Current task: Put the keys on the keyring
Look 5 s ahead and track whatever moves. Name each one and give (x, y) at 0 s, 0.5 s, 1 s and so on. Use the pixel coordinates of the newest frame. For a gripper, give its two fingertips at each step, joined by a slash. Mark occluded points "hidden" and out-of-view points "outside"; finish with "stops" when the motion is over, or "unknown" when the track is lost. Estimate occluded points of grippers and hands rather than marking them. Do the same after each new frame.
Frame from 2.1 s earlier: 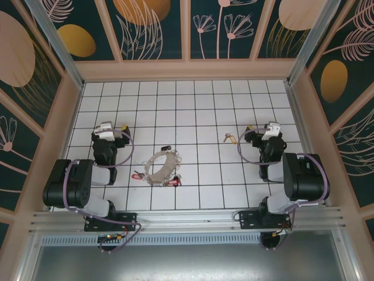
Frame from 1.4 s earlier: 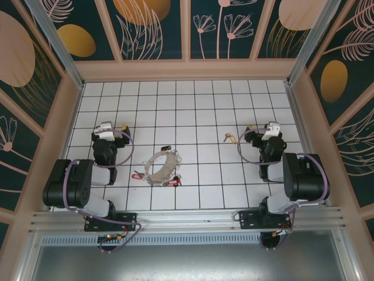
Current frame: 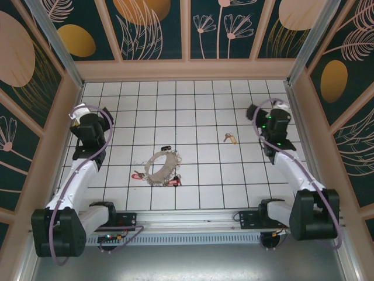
metal keyring plate with tagged keys: (162, 168) (162, 168) (162, 168) (162, 167) (165, 164) (168, 160) (176, 153) (177, 152) (177, 153) stops
robot's left gripper: (79, 123)/(100, 111) (110, 133)/(128, 128) (129, 151)/(143, 144) (131, 152)/(144, 144) (124, 151)/(139, 143) (122, 148)/(137, 140) (131, 146)/(144, 140) (140, 144)/(153, 140) (139, 134)/(153, 131) stops
robot's right gripper: (254, 107)/(269, 115) (191, 144)/(201, 134) (181, 174)/(182, 162) (180, 166)/(183, 157) (179, 158)/(183, 148) (174, 161)/(179, 148) (187, 145)/(195, 135) (187, 152)/(190, 145) (190, 135)/(193, 129) (190, 144)/(191, 138) (187, 143)/(187, 140)

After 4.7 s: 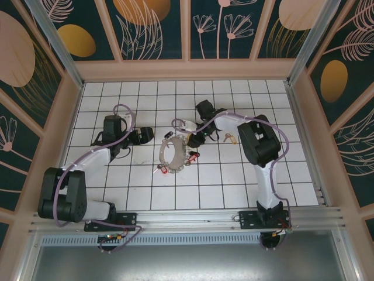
metal keyring plate with tagged keys: (175, 154) (175, 155) (174, 156) (173, 156) (172, 157) (172, 157) (171, 158) (171, 159) (171, 161) (172, 163) (172, 164)
robot's left gripper: (139, 135)/(152, 133) (139, 135)/(152, 133) (141, 135)/(153, 134) (144, 130)/(156, 133) (144, 132)/(156, 135) (144, 132)/(155, 135) (145, 134)/(154, 136) (145, 139)/(153, 139) (144, 140)/(152, 140) (144, 140)/(151, 140) (150, 135)/(158, 137)
robot's right gripper: (188, 145)/(188, 141) (186, 142)/(186, 140) (186, 143)/(186, 143) (190, 147)/(191, 142) (190, 146)/(190, 143) (187, 149)/(187, 146) (186, 148)/(186, 144) (184, 148)/(185, 144) (183, 150)/(184, 147) (184, 150)/(184, 149) (185, 150)/(185, 150)

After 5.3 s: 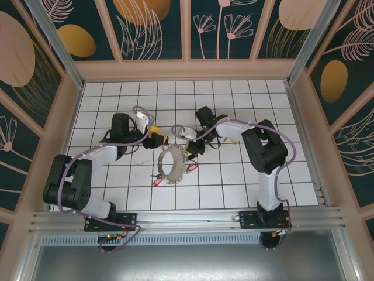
robot's left gripper: (158, 130)/(166, 137) (172, 135)/(174, 145) (176, 141)/(176, 148) (178, 145)/(178, 150) (178, 144)/(179, 149) (179, 145)/(179, 151) (180, 147)/(179, 152) (180, 146)/(180, 151) (183, 145)/(183, 150) stops

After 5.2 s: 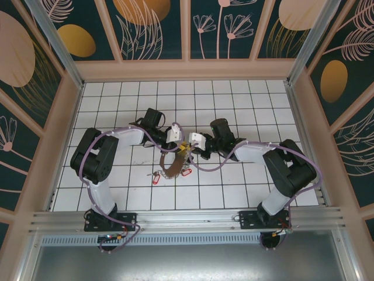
metal keyring plate with tagged keys: (176, 157) (176, 157) (176, 157) (176, 157) (178, 156) (180, 155) (182, 154) (182, 154) (184, 152) (187, 147) (187, 145)
robot's left gripper: (185, 145)/(185, 149) (185, 146)/(185, 149) (185, 146)/(185, 150) (185, 147)/(185, 148) (186, 148)/(186, 148) (187, 143)/(187, 143) (187, 143)/(187, 143) (187, 143)/(187, 144) (187, 141)/(186, 146) (185, 134)/(184, 139) (186, 136)/(185, 141)
robot's right gripper: (188, 149)/(188, 148) (188, 148)/(188, 148) (187, 149)/(188, 149) (188, 148)/(188, 147) (191, 150)/(191, 145) (199, 148)/(200, 141) (193, 144)/(194, 140) (191, 145)/(191, 142) (190, 144)/(190, 143) (188, 140)/(188, 140) (190, 137)/(190, 137)

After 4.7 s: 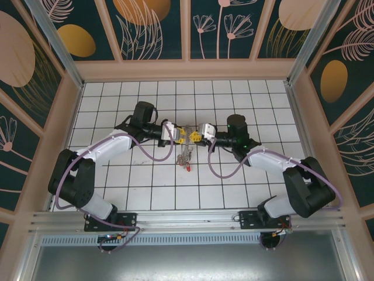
metal keyring plate with tagged keys: (186, 146) (188, 144) (188, 143) (185, 144) (185, 141) (184, 137) (183, 133) (183, 134) (185, 136) (185, 139) (185, 141)
robot's left gripper: (185, 135)/(184, 140) (185, 134)/(185, 139) (185, 133)/(185, 138) (185, 136)/(185, 137) (182, 135)/(181, 136) (179, 132)/(179, 133) (179, 126)/(179, 126) (180, 126)/(180, 127) (181, 128)/(181, 129) (181, 130)/(181, 130) (183, 131)/(183, 132)
robot's right gripper: (190, 138)/(190, 138) (190, 138)/(190, 138) (189, 138)/(189, 138) (188, 136)/(188, 136) (188, 141)/(189, 136) (194, 136)/(197, 131) (204, 120)/(208, 116) (202, 132)/(207, 124) (191, 137)/(193, 130) (188, 134)/(190, 128) (189, 140)/(191, 133)

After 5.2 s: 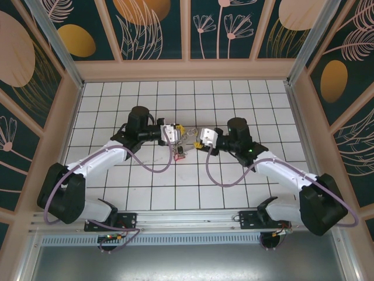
robot's right gripper: (194, 143)/(196, 136) (200, 146)/(203, 137) (202, 140)/(204, 135) (198, 141)/(200, 135) (199, 139)/(201, 134) (197, 138)/(198, 135) (198, 137)/(198, 135) (198, 138)/(198, 135) (197, 136)/(198, 134) (197, 135)/(197, 133) (196, 134)/(197, 131)

